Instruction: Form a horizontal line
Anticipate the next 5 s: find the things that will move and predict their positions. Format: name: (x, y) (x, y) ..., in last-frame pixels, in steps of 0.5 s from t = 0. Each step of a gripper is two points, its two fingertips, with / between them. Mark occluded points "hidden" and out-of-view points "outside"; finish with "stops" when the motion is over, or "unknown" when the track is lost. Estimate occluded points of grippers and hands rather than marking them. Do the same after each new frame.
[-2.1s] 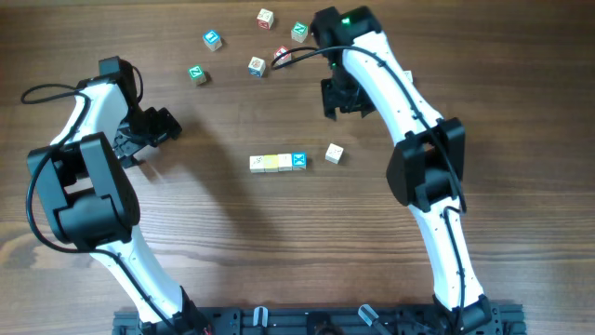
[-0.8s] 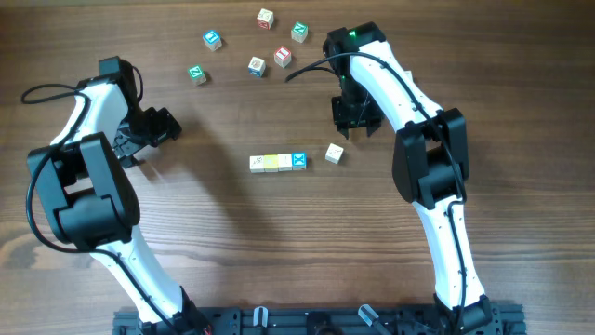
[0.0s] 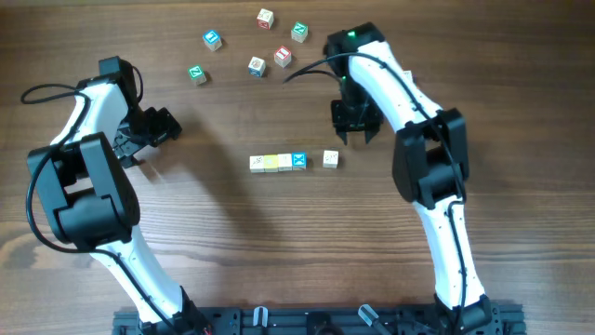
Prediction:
white letter block: (331, 159) (331, 159) (330, 160) (323, 161) (315, 162) (311, 162) (311, 162) (311, 162) hidden hidden hidden
robot's right gripper: (347, 142)/(365, 141) (337, 149)/(350, 148) (340, 147)/(353, 146) (341, 165)/(354, 165) (322, 162)/(337, 163) (343, 164)/(345, 164) (298, 107)/(298, 107) (317, 133)/(317, 133) (333, 140)/(333, 140) (312, 187)/(313, 187) (315, 195)/(315, 195)

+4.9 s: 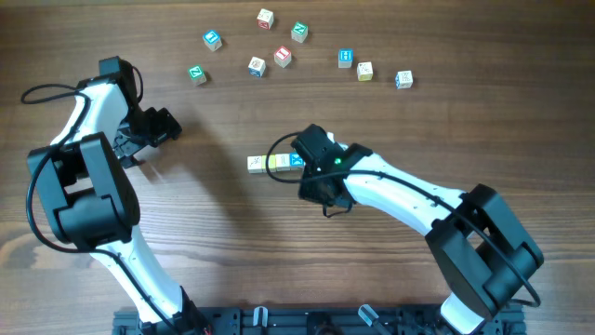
robot's right gripper: (315, 194)/(316, 194) (309, 187)/(309, 187) (311, 185)/(311, 185) (312, 184)/(312, 184) (311, 182)/(311, 183) (311, 182)/(311, 182) (312, 181)/(312, 181) (312, 175)/(312, 175) (311, 172)/(312, 172) (333, 157)/(334, 158) (326, 159)/(326, 160)

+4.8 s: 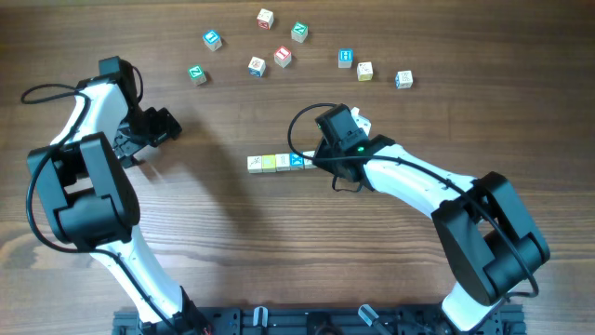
robot's left gripper: (140, 163)/(175, 140) (140, 163)/(175, 140) (140, 163)/(175, 140) (140, 163)/(175, 140) (140, 163)/(175, 140) (130, 148)/(166, 122) (30, 128)/(86, 89) (66, 153)/(116, 117) (77, 137)/(123, 112) (123, 171)/(168, 160) (145, 188)/(185, 173)
robot's right gripper: (328, 158)/(329, 158) (324, 161)/(324, 161) (321, 161)/(322, 162) (361, 117)/(397, 134) (382, 110)/(418, 129) stops

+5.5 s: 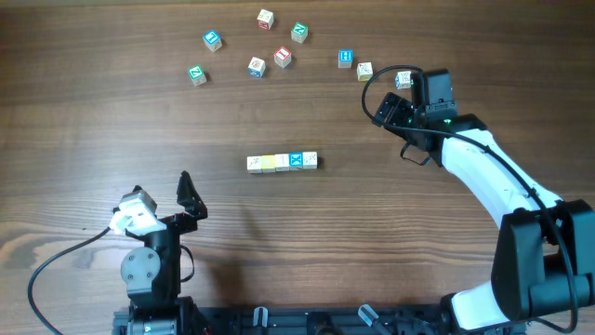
robot's right gripper: (382, 110)/(418, 129) (382, 110)/(418, 129) (388, 92)/(426, 113) (416, 92)/(457, 111) (412, 175)/(448, 189) (419, 170)/(452, 172) (448, 163)/(480, 173) (438, 166)/(481, 171) (427, 171)/(478, 167) stops

